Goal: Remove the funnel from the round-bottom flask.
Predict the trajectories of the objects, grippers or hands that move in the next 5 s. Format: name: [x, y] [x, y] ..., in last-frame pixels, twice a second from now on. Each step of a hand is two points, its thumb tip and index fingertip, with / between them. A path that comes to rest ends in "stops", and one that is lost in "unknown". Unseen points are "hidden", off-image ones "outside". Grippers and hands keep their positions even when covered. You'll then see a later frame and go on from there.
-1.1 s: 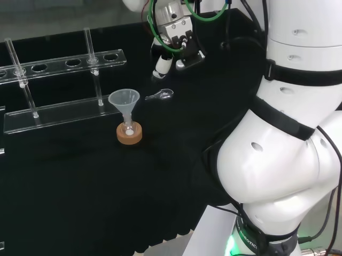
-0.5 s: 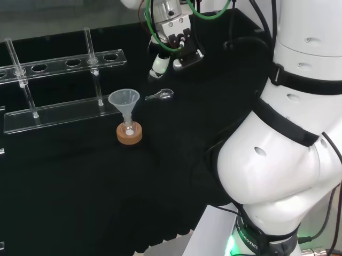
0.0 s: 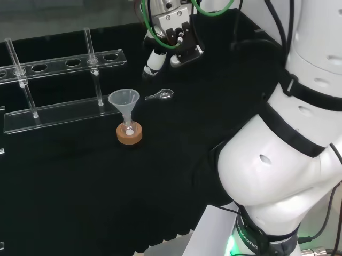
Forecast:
translucent plastic funnel: [125, 103] [125, 103] [125, 103] [125, 103] [125, 103] [125, 103] [125, 104] [125, 104] [125, 104] [125, 103] [123, 95]
robot hand: [146, 76]/[147, 54] [136, 87]/[137, 64] [124, 96]/[127, 73] [116, 101]/[119, 79] [113, 106]/[116, 84] [115, 109]/[116, 89] [118, 112]/[118, 93] [119, 114]/[119, 97] [120, 115]/[121, 100] [121, 115]/[121, 102] [119, 108]/[119, 95]

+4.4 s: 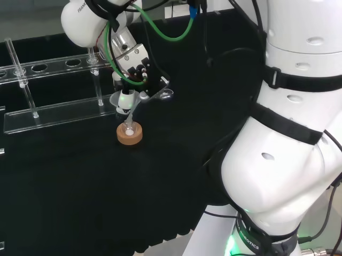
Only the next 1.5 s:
translucent plastic funnel: [126, 105] [123, 97] [121, 89] [118, 81]
robot hand: [121, 117]/[122, 103] [119, 109]/[120, 96] [117, 102]/[117, 89] [114, 95]/[115, 82]

